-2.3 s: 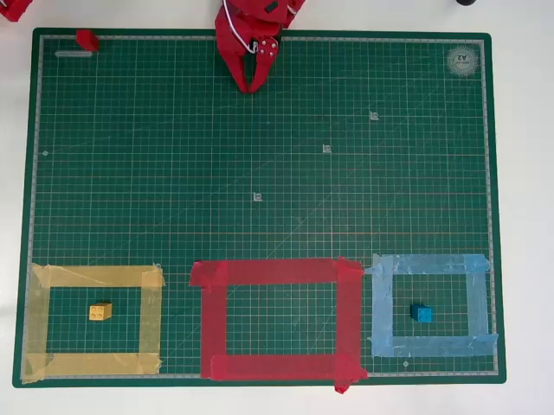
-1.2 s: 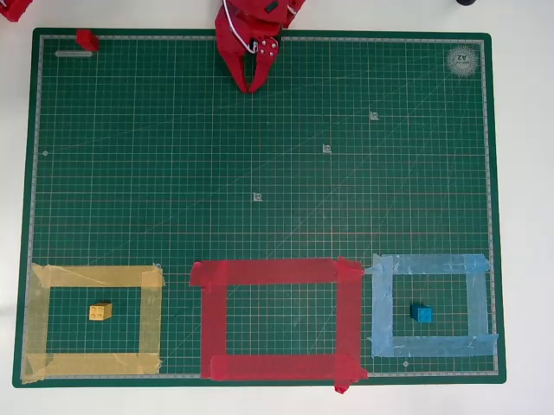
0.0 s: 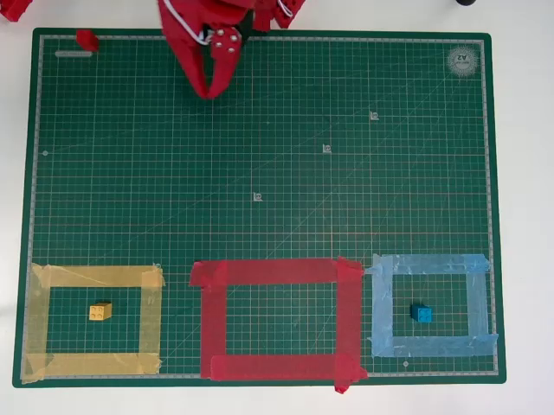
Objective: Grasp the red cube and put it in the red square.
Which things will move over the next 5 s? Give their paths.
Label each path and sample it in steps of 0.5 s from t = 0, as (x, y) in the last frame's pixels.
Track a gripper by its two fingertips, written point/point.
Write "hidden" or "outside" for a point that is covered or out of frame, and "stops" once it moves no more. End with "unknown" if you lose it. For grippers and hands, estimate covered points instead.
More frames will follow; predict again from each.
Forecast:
gripper: (215, 97)/(215, 97) outside outside (89, 1)/(89, 23) (94, 18)/(96, 50) (81, 24)/(82, 56) (89, 36)/(92, 67) (85, 38)/(87, 69) (88, 39)/(90, 69) (96, 41)/(98, 71) (95, 42)/(98, 70)

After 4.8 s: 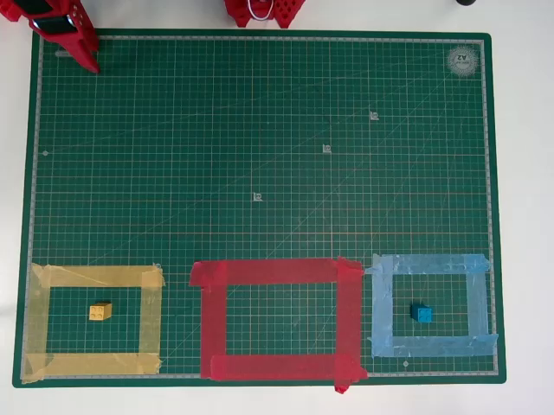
red cube: (87, 40) (87, 40) (83, 36) (77, 29) hidden hidden hidden (266, 285) (261, 293) stops
gripper: (95, 41)/(98, 71) (95, 41)/(97, 69) (88, 34)/(88, 43) (57, 44)/(59, 54) (120, 229)/(129, 236) (283, 263)/(295, 263) (276, 277)/(286, 277) (257, 284)/(267, 285) (256, 294)/(266, 295) (256, 295)/(266, 296) (251, 295)/(262, 296)

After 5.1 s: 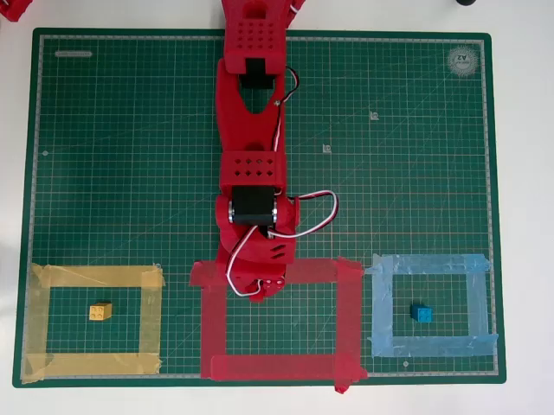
red cube: (256, 294) (256, 298) (256, 302) (256, 302) (257, 313) stops
gripper: (251, 295)/(262, 296) (251, 295)/(267, 297) (251, 289)/(256, 289) (251, 292)/(252, 292) (253, 305)/(254, 306) (256, 279)/(257, 279) (255, 147)/(256, 147) (254, 119)/(255, 119) (251, 94)/(252, 94) stops

